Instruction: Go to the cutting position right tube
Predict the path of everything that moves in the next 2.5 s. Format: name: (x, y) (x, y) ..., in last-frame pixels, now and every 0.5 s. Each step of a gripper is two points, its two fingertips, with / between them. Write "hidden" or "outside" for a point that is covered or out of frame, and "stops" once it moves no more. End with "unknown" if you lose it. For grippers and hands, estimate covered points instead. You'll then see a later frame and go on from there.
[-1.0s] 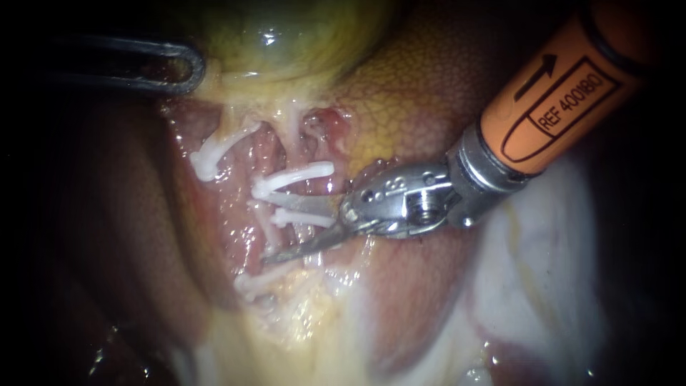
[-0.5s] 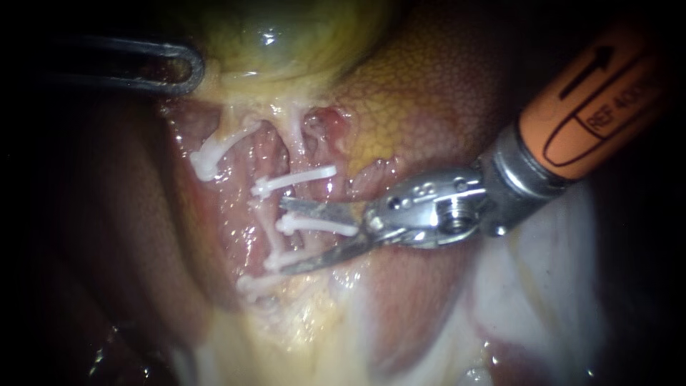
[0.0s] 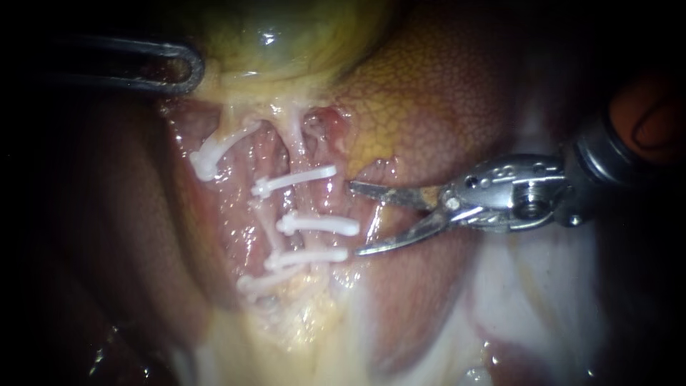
right gripper: (348, 186)/(353, 254) (338, 169)/(333, 222) (308, 182)/(308, 232) (279, 194)/(284, 241) (261, 194)/(265, 240) (239, 198)/(258, 247)

